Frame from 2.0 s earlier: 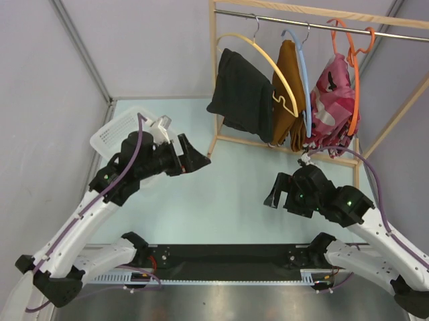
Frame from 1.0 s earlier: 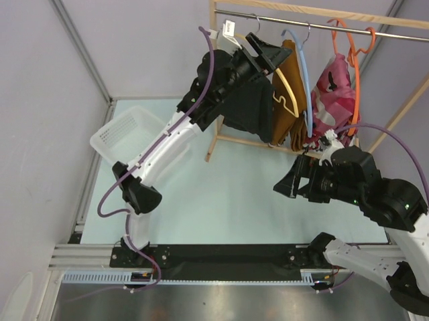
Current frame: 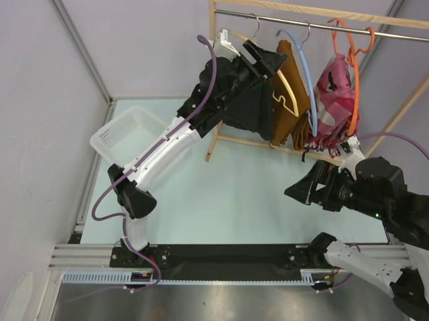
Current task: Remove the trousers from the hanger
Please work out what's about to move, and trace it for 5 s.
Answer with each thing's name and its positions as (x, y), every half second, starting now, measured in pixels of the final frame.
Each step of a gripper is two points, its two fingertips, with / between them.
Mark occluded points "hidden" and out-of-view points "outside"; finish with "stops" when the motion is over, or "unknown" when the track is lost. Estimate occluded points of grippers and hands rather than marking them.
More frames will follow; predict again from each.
black trousers: (244, 93) (245, 93) (244, 92) (241, 86) (242, 72) (245, 87) (244, 105) (234, 132) (228, 159) (223, 159) (225, 163)
yellow hanger: (260, 70) (262, 70) (261, 69) (260, 67) (259, 64) (260, 82) (251, 104) (235, 134) (228, 161) (225, 161) (227, 165)
robot's left gripper: (271, 67)/(285, 56) (268, 65)/(280, 55) (277, 62)/(279, 60) (278, 68)/(278, 68) (278, 68)/(278, 68) (277, 83)/(277, 83) (263, 109)/(263, 109) (239, 152)/(239, 152) (235, 173)/(235, 173) (233, 172)/(233, 172) (236, 175)/(236, 175)
robot's right gripper: (285, 190)/(306, 195) (289, 190)/(309, 195) (291, 187)/(310, 192) (286, 184)/(307, 190) (286, 184)/(307, 190) (284, 182)/(305, 188) (271, 170)/(292, 177) (252, 145)/(267, 155) (239, 143)/(253, 152) (237, 139)/(247, 146) (221, 149)/(230, 154)

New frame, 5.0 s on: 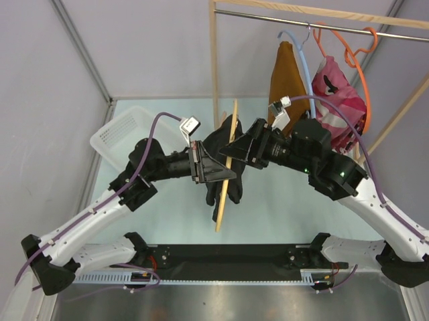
black trousers: (225, 162) (235, 171) (248, 182) (248, 187) (251, 174) (252, 168) (250, 162) (246, 157) (245, 153) (248, 147) (256, 142)
yellow hanger: (227, 165) (234, 172) (242, 184) (252, 181) (255, 167) (256, 156) (258, 153) (259, 151) (261, 152) (266, 149) (277, 152)
robot's left gripper: (236, 175)/(236, 175) (239, 179)/(239, 179) (226, 166)/(232, 174) (203, 158)/(212, 168) (217, 168)/(232, 183) (217, 165)/(231, 191) (235, 171)/(252, 196) (227, 159)/(246, 178) (224, 154)/(249, 173) (225, 146)/(253, 163) (242, 143)/(246, 145)
robot's right gripper: (221, 149)/(231, 154) (222, 149)/(224, 151) (230, 159)/(230, 159) (249, 148)/(249, 148) (263, 122)/(263, 122) (267, 110)/(267, 110) (272, 102)/(272, 102) (269, 103)/(269, 103) (266, 104)/(266, 104) (268, 102)/(268, 102) (288, 105)/(288, 105)

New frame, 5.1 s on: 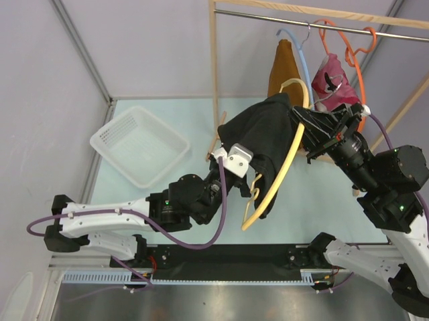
black trousers: (258, 142) (267, 156) (269, 157) (266, 150) (253, 140) (241, 134) (206, 142) (171, 127) (125, 140) (149, 144) (156, 148)
yellow hanger: (280, 152) (293, 172) (296, 182) (290, 192) (288, 205) (289, 218) (286, 221) (279, 213) (263, 200) (268, 178) (270, 176)
robot's left gripper: (242, 143)/(246, 145) (240, 141)/(245, 144) (248, 128)/(252, 132) (249, 117)/(254, 121) (237, 100)/(243, 103) (215, 95)/(220, 97) (184, 102)/(189, 104) (138, 105)/(143, 105) (93, 122)/(98, 122) (129, 128)/(132, 129) (138, 141)/(154, 142)
robot's right gripper: (292, 109)/(292, 109) (308, 133)/(308, 133) (306, 145)/(306, 145) (290, 153)/(290, 153) (283, 169)/(283, 169) (282, 185)/(282, 185) (275, 190)/(275, 190) (262, 189)/(262, 189) (244, 179)/(244, 179) (252, 150)/(252, 150) (253, 148)/(253, 148)

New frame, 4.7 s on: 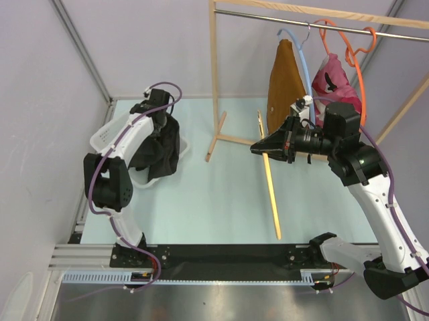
yellow hanger: (269, 175) (270, 176) (269, 177) (268, 179) (266, 176) (266, 172) (266, 170) (259, 169) (245, 158) (227, 120) (226, 81)
robot's left gripper: (140, 136)/(143, 136) (129, 137)/(153, 133) (186, 158)/(204, 156) (254, 214)/(274, 229) (252, 186)/(272, 196) (259, 188)/(277, 199) (261, 183)/(275, 190) (252, 185)/(269, 192) (249, 179)/(250, 180) (226, 136)/(227, 136) (226, 93)/(227, 93)
robot's right gripper: (252, 149)/(252, 149) (254, 150)/(254, 150) (253, 152)/(253, 152) (253, 157)/(253, 157) (256, 151)/(256, 151) (256, 143)/(256, 143) (258, 140)/(258, 140) (252, 142)/(252, 142) (247, 136)/(247, 136) (248, 136)/(258, 147) (263, 147)/(277, 152)

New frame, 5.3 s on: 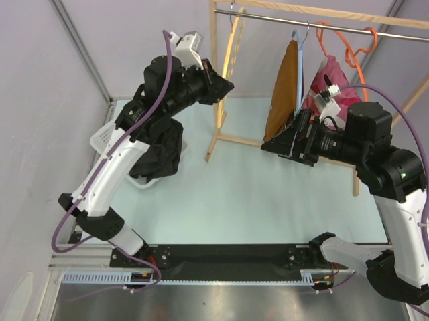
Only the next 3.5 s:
robot's left gripper: (230, 85)/(231, 85) (235, 90)/(236, 90) (236, 84)/(237, 84) (228, 86)/(237, 84) (210, 105)/(226, 103) (195, 178)/(204, 174) (202, 209)/(204, 204) (200, 205)/(196, 204)
robot's right gripper: (264, 146)/(279, 152) (271, 147)/(286, 153) (272, 148)/(288, 154) (272, 151)/(288, 159) (270, 160)/(283, 170) (256, 180)/(264, 193) (254, 197)/(261, 210) (254, 199)/(259, 212)

